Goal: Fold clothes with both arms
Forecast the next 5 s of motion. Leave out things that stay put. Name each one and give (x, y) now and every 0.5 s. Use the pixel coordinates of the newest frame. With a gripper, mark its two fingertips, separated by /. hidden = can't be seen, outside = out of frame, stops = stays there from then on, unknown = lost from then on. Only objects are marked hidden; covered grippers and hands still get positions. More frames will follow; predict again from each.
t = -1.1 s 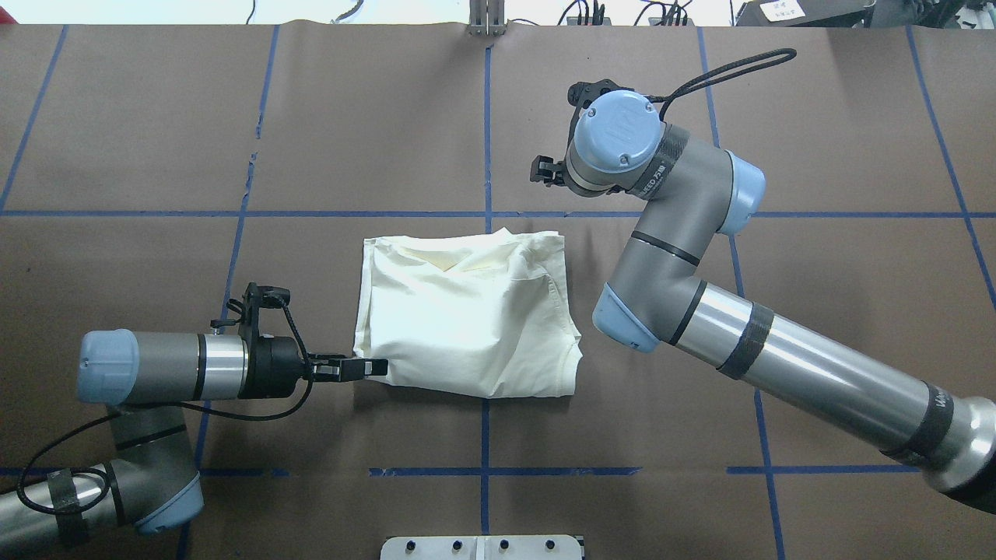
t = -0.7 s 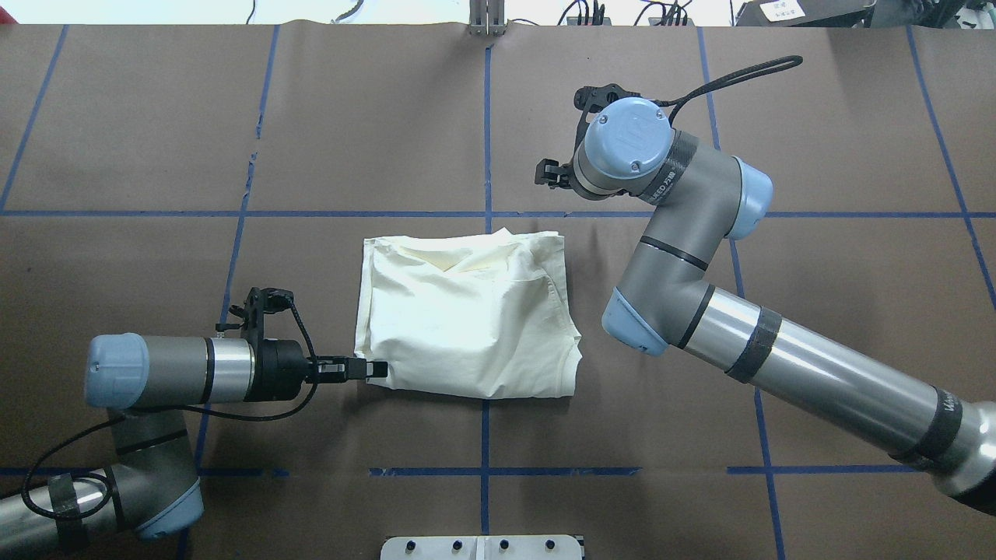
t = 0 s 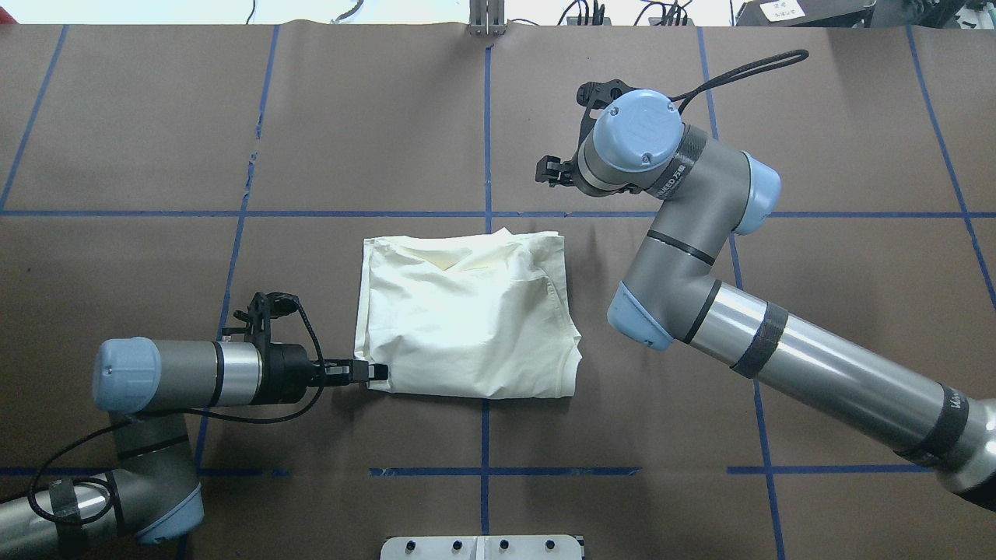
robot's left gripper: (386, 372)/(387, 372) (376, 375)/(392, 374) (366, 370)/(398, 368) (405, 357)/(440, 347) (387, 360)/(423, 349) (378, 363)/(415, 352) (373, 343)/(413, 331) (308, 292)/(367, 291) (101, 178)/(167, 205) outside outside
robot's right gripper: (555, 183)/(609, 189) (555, 179)/(609, 186) (555, 178)/(609, 185) (556, 177)/(611, 184) (557, 177)/(612, 184) (558, 177)/(613, 184) (573, 166)/(629, 173) (689, 140)/(751, 134) (935, 149)/outside outside outside

